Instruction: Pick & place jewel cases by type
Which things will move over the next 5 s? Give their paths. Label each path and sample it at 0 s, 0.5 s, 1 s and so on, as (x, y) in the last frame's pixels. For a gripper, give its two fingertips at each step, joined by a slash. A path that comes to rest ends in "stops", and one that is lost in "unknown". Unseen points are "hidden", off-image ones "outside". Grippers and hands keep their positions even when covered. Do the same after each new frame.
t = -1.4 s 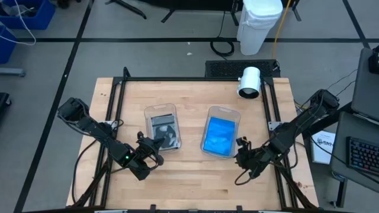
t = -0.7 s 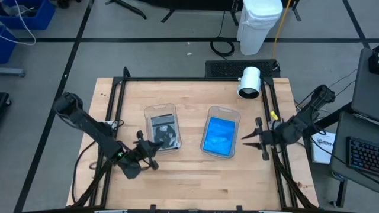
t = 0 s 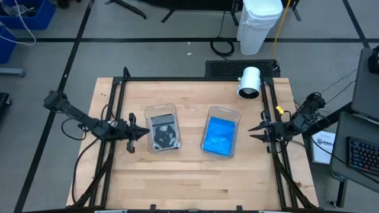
robot's right gripper: (250, 134)/(250, 130) (245, 130)/(246, 126) (242, 134)/(242, 130) (239, 123)/(239, 119) (239, 119)/(239, 115) stops

